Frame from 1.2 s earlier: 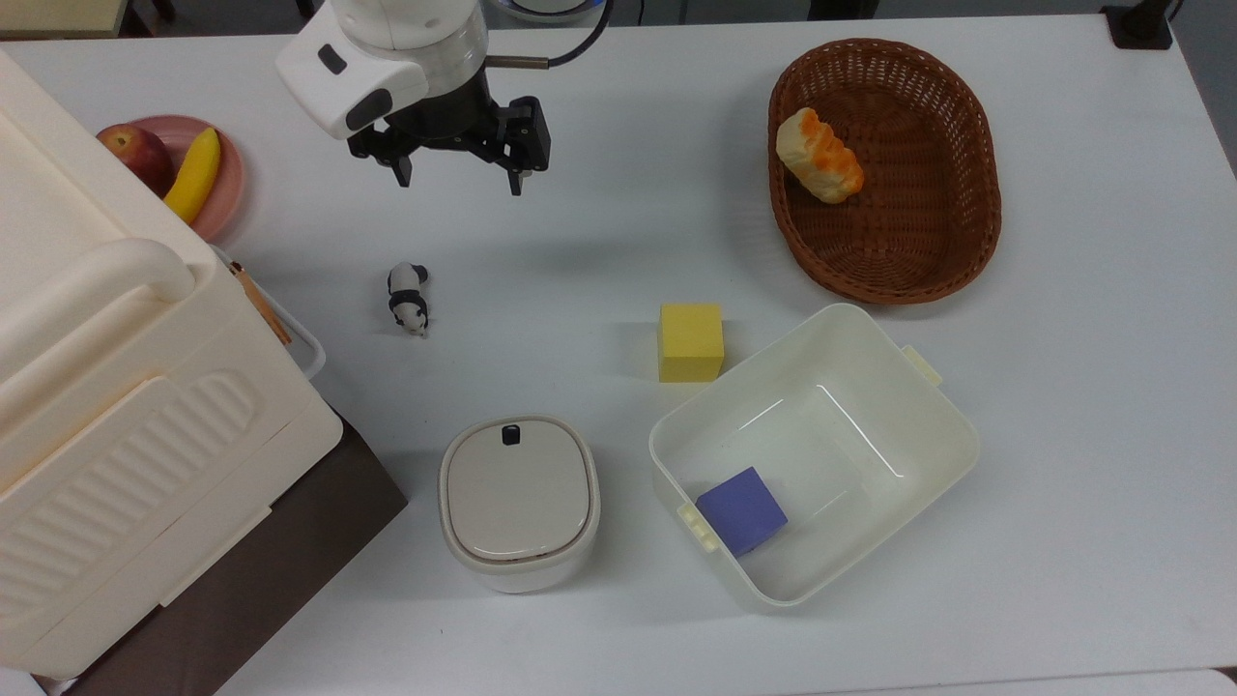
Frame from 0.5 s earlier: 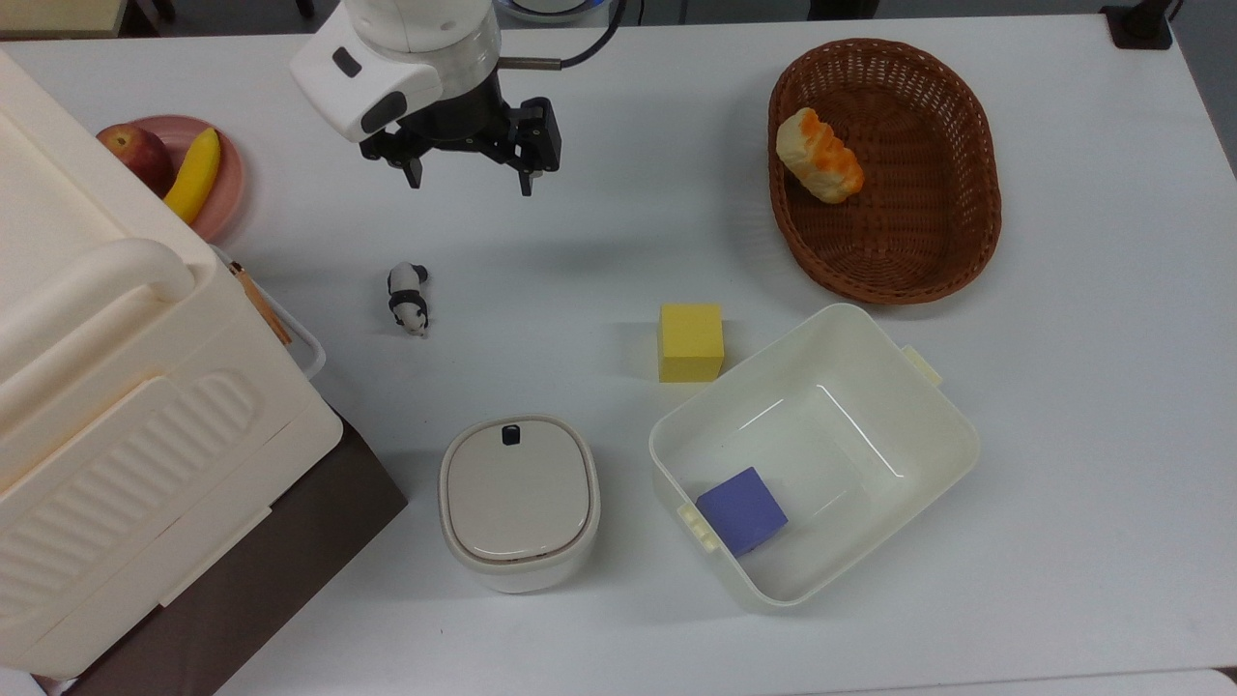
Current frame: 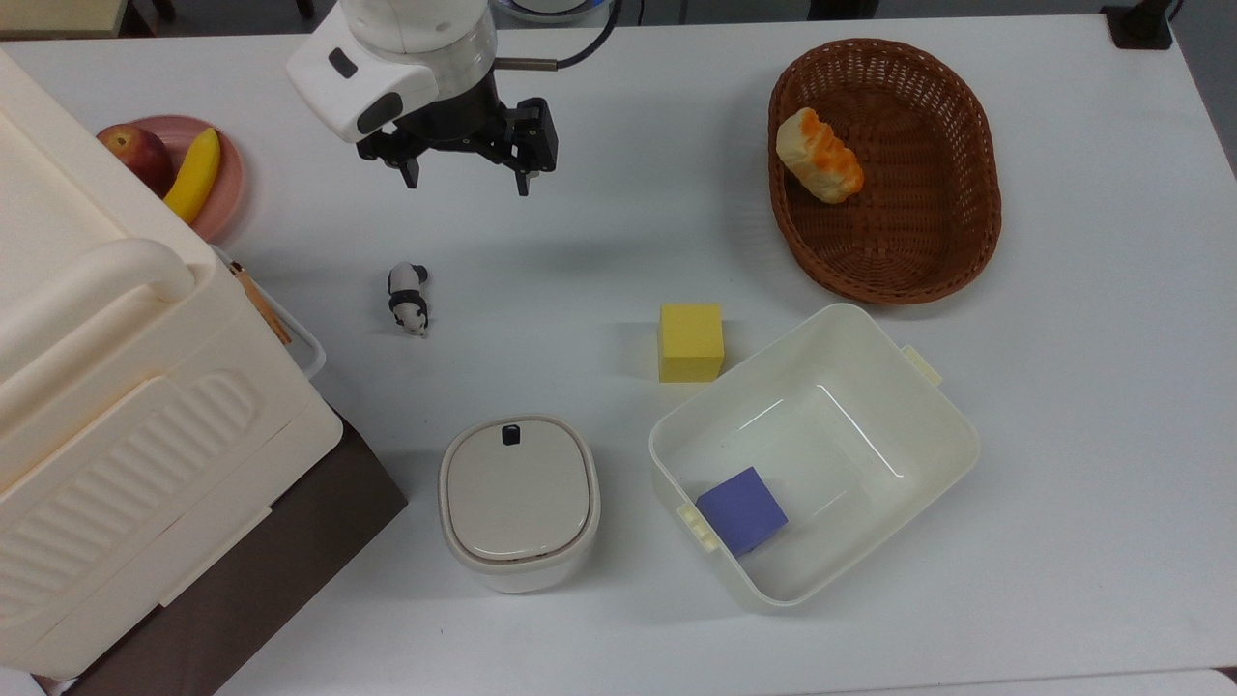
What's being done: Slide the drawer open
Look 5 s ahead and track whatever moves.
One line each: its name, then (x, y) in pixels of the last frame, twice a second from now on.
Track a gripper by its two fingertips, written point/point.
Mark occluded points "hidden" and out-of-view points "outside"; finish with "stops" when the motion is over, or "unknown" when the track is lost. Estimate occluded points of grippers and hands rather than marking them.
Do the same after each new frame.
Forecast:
gripper: (418, 181)/(518, 187) (415, 182)/(516, 188) (417, 184)/(516, 189) (421, 189)/(514, 193) (424, 196)/(511, 200) (372, 209)/(463, 202) (303, 252)/(394, 238) (232, 284)/(323, 270) (239, 297)/(327, 281) (274, 323)/(354, 304) (289, 336)/(341, 324)

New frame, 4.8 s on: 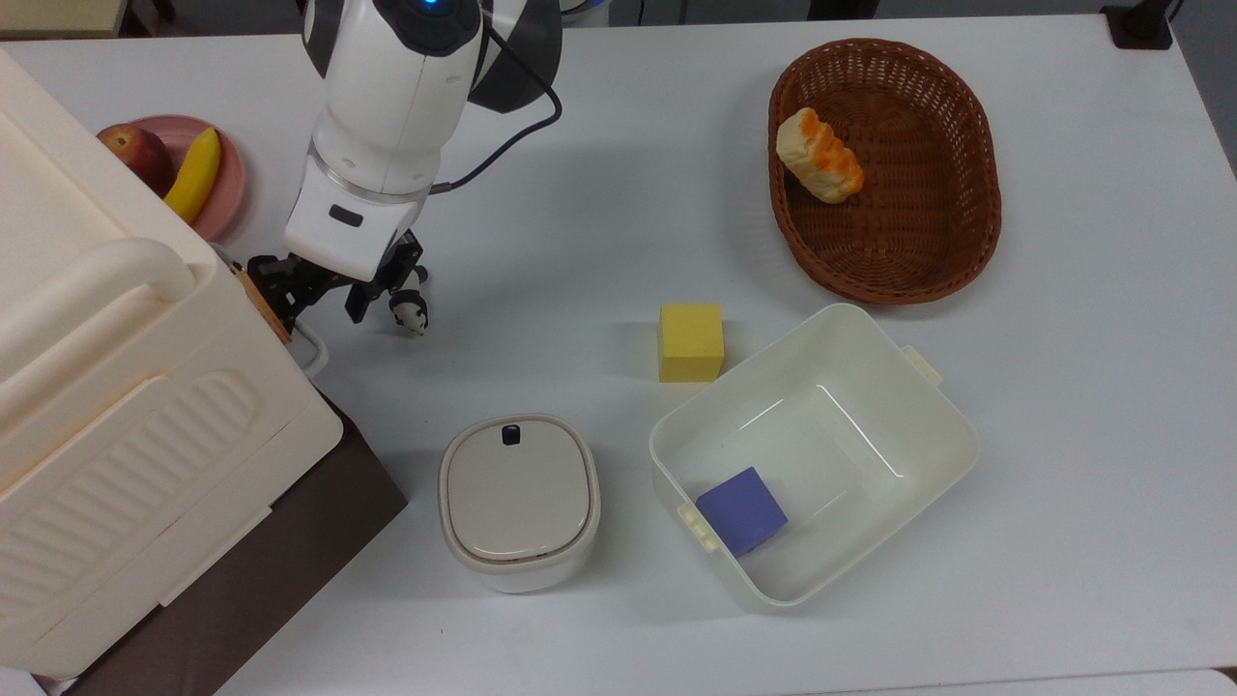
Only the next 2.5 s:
brown wooden drawer with white handle: (137, 420) (155, 405) (191, 375) (219, 352) (228, 344) (228, 344)
gripper: (282, 335)/(354, 318) (298, 331)/(329, 322) (333, 295)/(362, 286) (372, 264)/(399, 254) (366, 248)/(409, 235) (412, 175)/(470, 160)

